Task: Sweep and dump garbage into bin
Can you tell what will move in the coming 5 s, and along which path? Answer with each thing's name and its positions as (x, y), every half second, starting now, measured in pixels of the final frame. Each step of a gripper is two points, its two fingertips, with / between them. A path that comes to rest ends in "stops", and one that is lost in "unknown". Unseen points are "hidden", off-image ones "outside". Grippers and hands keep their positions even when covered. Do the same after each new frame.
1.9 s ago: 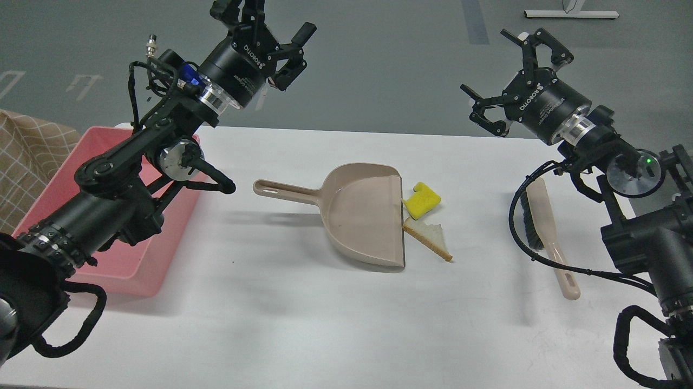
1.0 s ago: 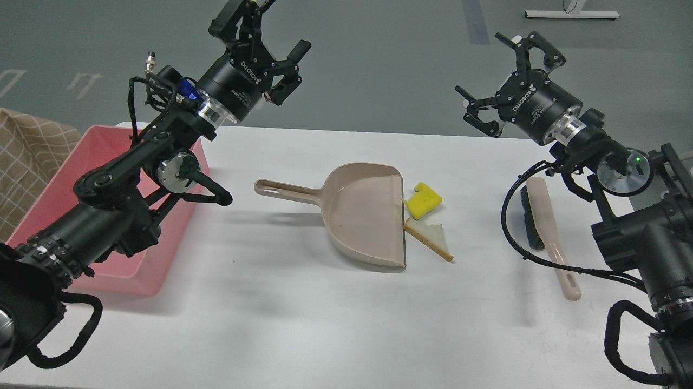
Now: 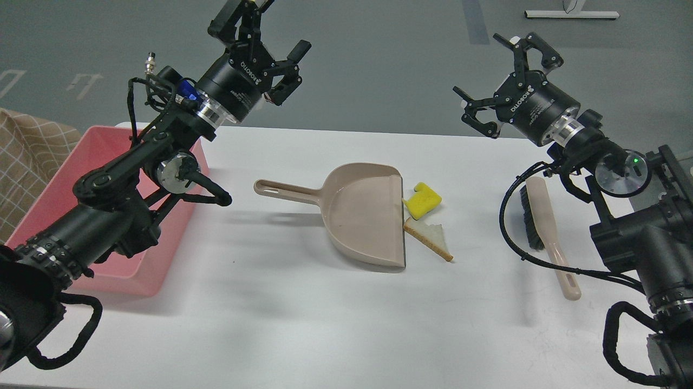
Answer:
robot's left gripper: outside/(309, 40) outside/(311, 43) outside/(310, 34) (275, 5)/(293, 54) (295, 85)/(295, 120) (319, 173)/(307, 196) (316, 213)/(300, 233) (311, 204)/(293, 222) (301, 188)/(283, 207) (300, 178)/(282, 197) (297, 179)/(288, 190)
robot's right gripper: (497, 35)/(459, 83) (497, 36)/(458, 84) (497, 37)/(458, 85) (496, 39)/(458, 87) (496, 42)/(458, 89) (496, 47)/(458, 94) (496, 52)/(459, 98) stops

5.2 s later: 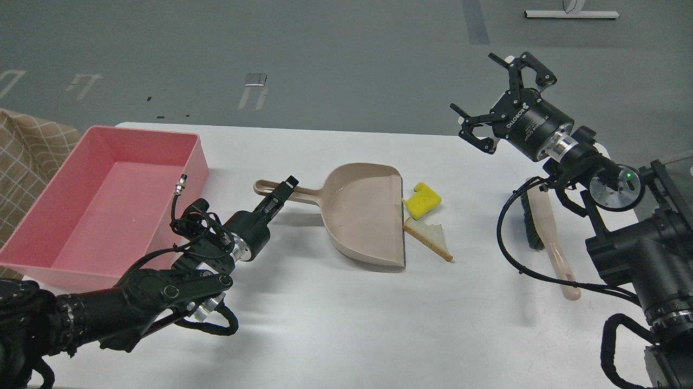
beige hand brush: (545, 229) (545, 229) (545, 229) (545, 229) (545, 229) (545, 229) (545, 229) (547, 230) (544, 227) (530, 215) (497, 233)
robot's right gripper: (493, 55)/(455, 101) (493, 55)/(456, 101) (482, 67)/(464, 118) (489, 129)/(516, 161) (522, 176)/(558, 194) (548, 236)/(587, 248) (550, 256)/(576, 264) (551, 260)/(569, 265) (554, 262)/(558, 263) (540, 246)/(540, 246) (514, 269)/(514, 269)

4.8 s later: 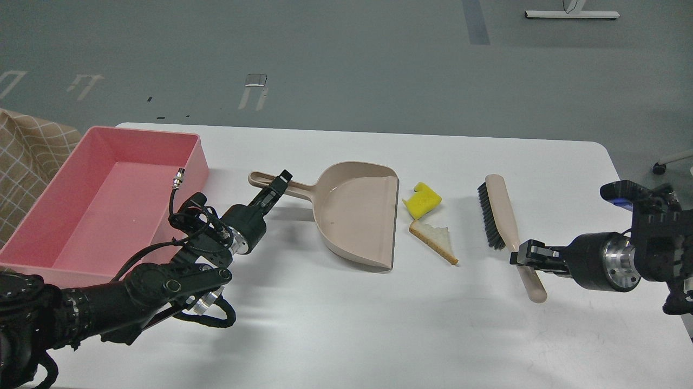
beige dustpan: (346, 209) (346, 209) (348, 207) (350, 207) (350, 205) (347, 200) (348, 188) (344, 161) (293, 115) (205, 91) (122, 94)
beige hand brush: (506, 229) (478, 241) (448, 232) (406, 232) (398, 226) (425, 214) (461, 208) (483, 207) stops
yellow sponge: (422, 200) (422, 200) (410, 199) (374, 187) (357, 180) (354, 175) (355, 166) (352, 142) (300, 95) (214, 70) (134, 74)
triangular bread slice: (435, 241) (435, 241) (420, 239) (367, 217) (347, 207) (345, 202) (348, 193) (346, 169) (296, 122) (212, 98) (130, 103)
robot's left gripper: (289, 180)/(289, 180) (289, 179)/(289, 179) (290, 176)/(290, 176) (291, 175)/(291, 175) (291, 172)/(291, 172) (288, 161)/(288, 161) (287, 151)/(287, 151) (278, 134)/(278, 134) (226, 93)/(226, 93) (115, 65)/(115, 65) (6, 63)/(6, 63)
robot's right gripper: (517, 262)/(517, 262) (488, 276)/(488, 276) (454, 267)/(454, 267) (415, 265)/(415, 265) (396, 261)/(396, 261) (426, 255)/(426, 255) (462, 244)/(462, 244) (489, 242)/(489, 242) (487, 242)/(487, 242) stops

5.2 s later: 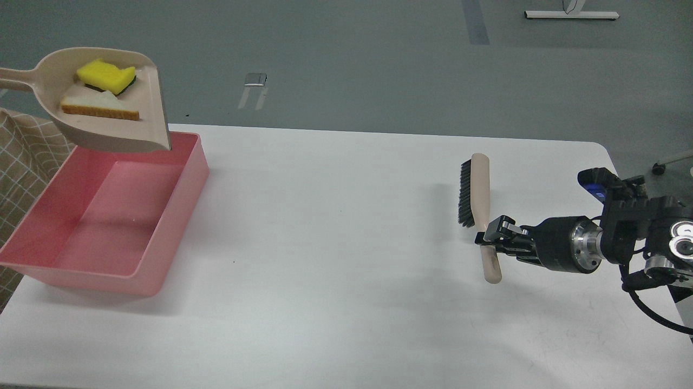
beige dustpan: (93, 97) (75, 111) (66, 125) (57, 126) (51, 115) (109, 98) (244, 115) (332, 151) (346, 172) (347, 187) (338, 193)
beige hand brush: (479, 207) (479, 207) (479, 207) (478, 207) (477, 207) (474, 207) (475, 200) (478, 192) (482, 202) (482, 207) (475, 215)
yellow sponge: (106, 77) (102, 92) (134, 125) (174, 168) (172, 183) stops
triangular bread slice: (101, 106) (84, 121) (77, 135) (90, 151) (135, 177) (145, 183) stops
robot's left gripper: outside outside outside outside outside outside (162, 59)/(162, 59) (257, 102)/(257, 102) (291, 137)/(291, 137) (281, 151)/(281, 151) (277, 160)/(277, 160)
robot's right gripper: (482, 242)/(482, 242) (481, 242)/(481, 242) (481, 242)/(481, 242) (481, 242)/(481, 242) (479, 242)/(479, 242) (476, 240)/(476, 240) (476, 235)/(476, 235) (479, 225)/(480, 226) (485, 232)/(486, 233) (483, 241)/(485, 242) (477, 248)/(480, 249)

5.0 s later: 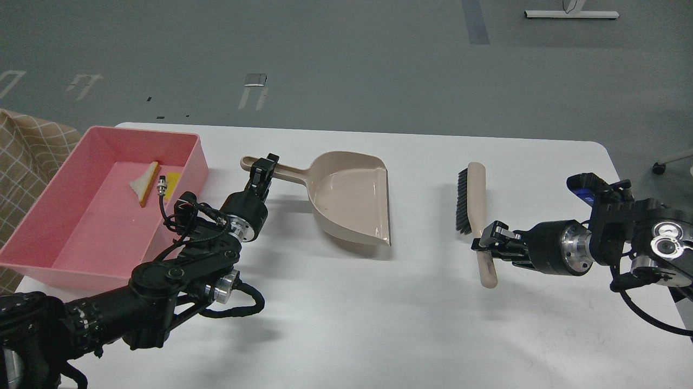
beige hand brush: (475, 215) (473, 215) (473, 215) (474, 215) (480, 231) stops
robot's left gripper: (276, 160)/(276, 160) (271, 161)/(271, 161) (282, 164)/(282, 164) (283, 155)/(279, 176) (283, 153)/(277, 183) (286, 159)/(281, 189) (280, 174)/(279, 205) (281, 121)/(280, 155) (279, 6)/(282, 49) outside outside/(286, 6)
robot's right gripper: (477, 248)/(479, 249) (473, 247)/(477, 250) (472, 245)/(479, 250) (470, 244)/(481, 252) (464, 231)/(492, 250) (461, 220)/(489, 239) (456, 213)/(489, 235) (452, 134)/(477, 165) (488, 3)/(472, 60) outside (519, 11)/(476, 55)

